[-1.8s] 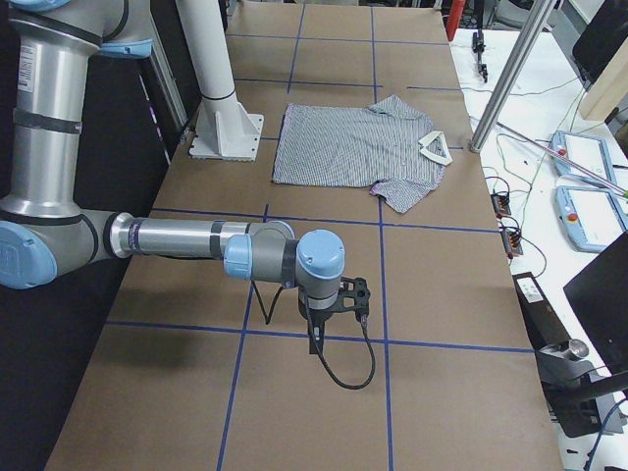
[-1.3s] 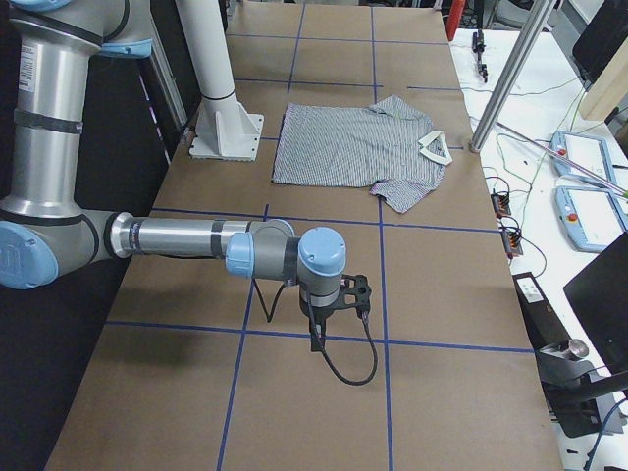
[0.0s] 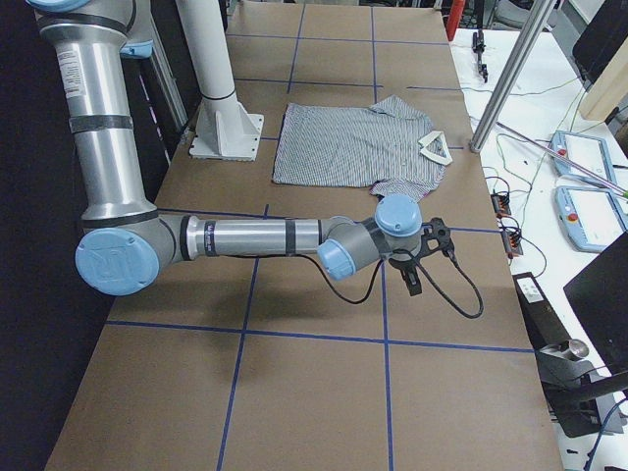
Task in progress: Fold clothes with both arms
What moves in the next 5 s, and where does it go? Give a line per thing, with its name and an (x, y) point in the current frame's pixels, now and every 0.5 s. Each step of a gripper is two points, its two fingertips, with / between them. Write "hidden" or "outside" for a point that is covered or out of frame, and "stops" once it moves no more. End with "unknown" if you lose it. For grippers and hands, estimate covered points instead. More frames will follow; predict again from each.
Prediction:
robot's left gripper: outside (386, 11)/(376, 16) (385, 18)/(376, 23) stops
robot's right gripper: (401, 257)/(412, 288) (414, 204)/(419, 230) (408, 188)/(408, 202) (405, 202)/(405, 213) (403, 206)/(403, 217) (403, 209)/(403, 215) (409, 192)/(409, 192) (408, 160)/(408, 160) (404, 153)/(404, 153) (402, 153)/(402, 155) (411, 143)/(409, 157)

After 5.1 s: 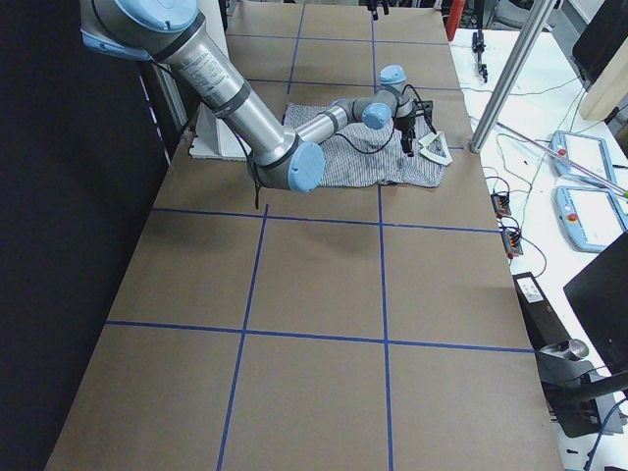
robot's left gripper: (386, 18)/(376, 24) (386, 18)/(376, 23) (386, 18)/(376, 23) (386, 18)/(376, 23) (386, 18)/(376, 23) (386, 18)/(376, 23) (386, 19)/(376, 24) (386, 20)/(376, 25) (386, 29)/(377, 34) (388, 66)/(386, 69) (392, 86)/(391, 91)
robot's right gripper: (413, 141)/(411, 157) (413, 152)/(413, 169) (407, 169)/(406, 181) (404, 175)/(403, 185) (403, 177)/(403, 177) (393, 166)/(393, 166) (382, 163)/(382, 163) (373, 152)/(374, 163) (378, 141)/(380, 161) (404, 170)/(411, 191) (409, 183)/(418, 206)

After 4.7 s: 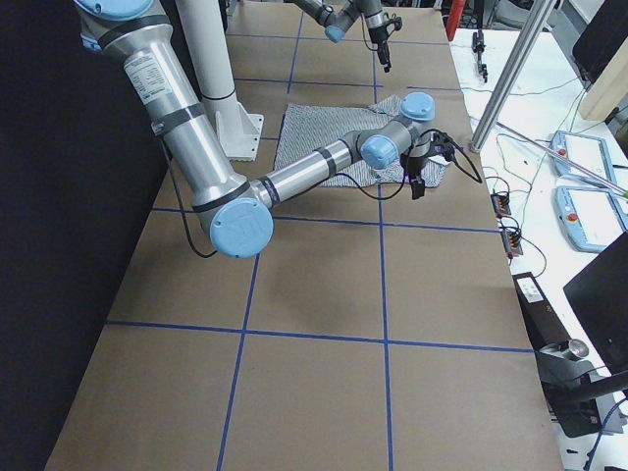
robot's left gripper: (389, 73)/(387, 77) (394, 91)/(393, 96) (396, 95)/(396, 102) (396, 99)/(395, 101) (399, 100)/(399, 100) (404, 109)/(404, 109) (401, 122)/(401, 123) (398, 115)/(399, 125) (384, 102)/(381, 112) (351, 94)/(347, 102) (315, 94)/(312, 100)
robot's right gripper: (408, 178)/(416, 200) (409, 184)/(418, 207) (408, 186)/(417, 209) (408, 187)/(417, 210) (408, 187)/(417, 210) (409, 187)/(417, 209) (409, 187)/(417, 210) (408, 185)/(416, 207) (387, 159)/(388, 182) (331, 146)/(325, 165) (297, 149)/(290, 165)

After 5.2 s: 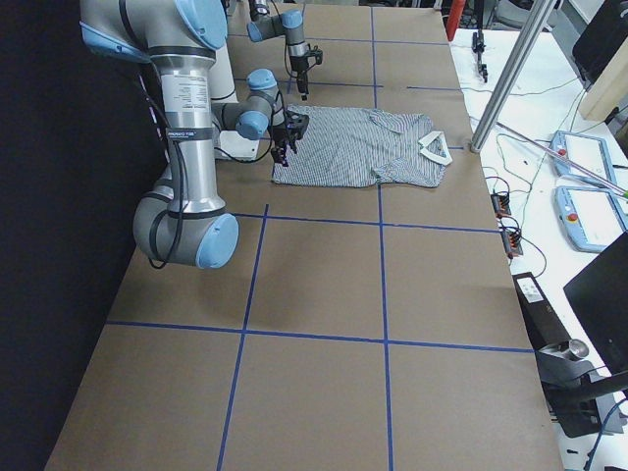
robot's left gripper: (307, 97)/(305, 102) (299, 100)/(298, 105) (293, 103)/(292, 107) stops
robot's right gripper: (294, 150)/(287, 166) (294, 151)/(286, 167) (294, 151)/(286, 167) (294, 151)/(287, 167) (294, 151)/(287, 167) (294, 150)/(287, 167) (295, 153)/(287, 169) (295, 162)/(290, 173) (290, 171)/(285, 181) (283, 174)/(279, 182) (282, 178)/(279, 185)

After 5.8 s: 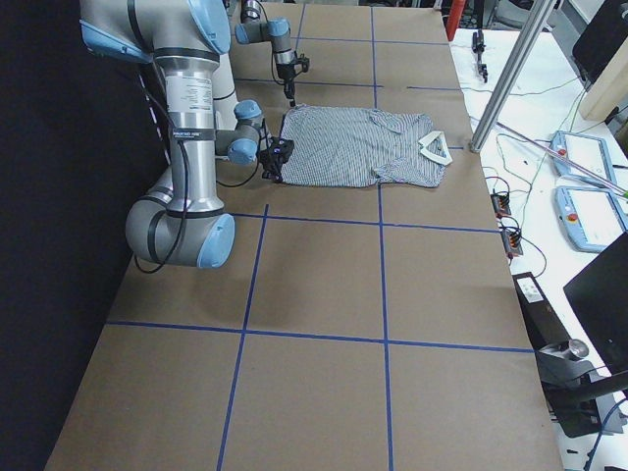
striped polo shirt: (359, 147) (355, 145) (352, 142) (348, 140) (352, 140) (354, 142) (354, 145) stops
robot's left gripper: (293, 108)/(293, 108) (286, 86)/(286, 86) (279, 45)/(279, 45) (327, 59)/(327, 59) (368, 73)/(368, 74) (382, 91)/(382, 92) (381, 103)/(381, 103) (379, 102)/(377, 107) (364, 88)/(359, 98) (335, 94)/(332, 102) (326, 105)/(324, 109)
robot's right gripper: (280, 181)/(280, 181) (271, 155)/(271, 155) (262, 123)/(262, 123) (305, 127)/(305, 127) (354, 147)/(354, 147) (380, 170)/(380, 170) (385, 184)/(385, 184) (389, 182)/(388, 188) (394, 176)/(397, 194) stops

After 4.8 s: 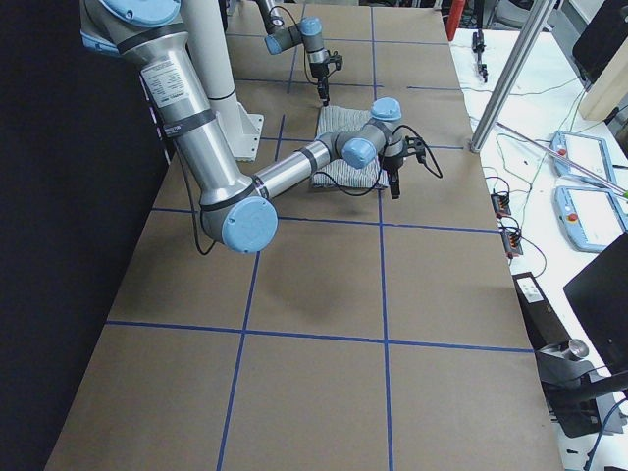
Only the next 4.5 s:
striped polo shirt: (353, 147) (353, 147) (354, 146) (356, 144) (362, 140) (376, 128) (386, 120) stops
robot's left gripper: (328, 103)/(326, 108) (324, 107)/(323, 111) (321, 110)/(321, 111) (324, 110)/(324, 110) (353, 95)/(353, 95) (397, 91)/(397, 91) (419, 82)/(419, 84) (417, 75)/(413, 86) stops
robot's right gripper: (392, 179)/(396, 198) (392, 180)/(395, 199) (392, 180)/(395, 199) (392, 180)/(395, 199) (392, 180)/(395, 199) (392, 180)/(395, 199) (391, 178)/(392, 197) (388, 150)/(383, 167) (393, 139)/(387, 152) (390, 142)/(385, 152)

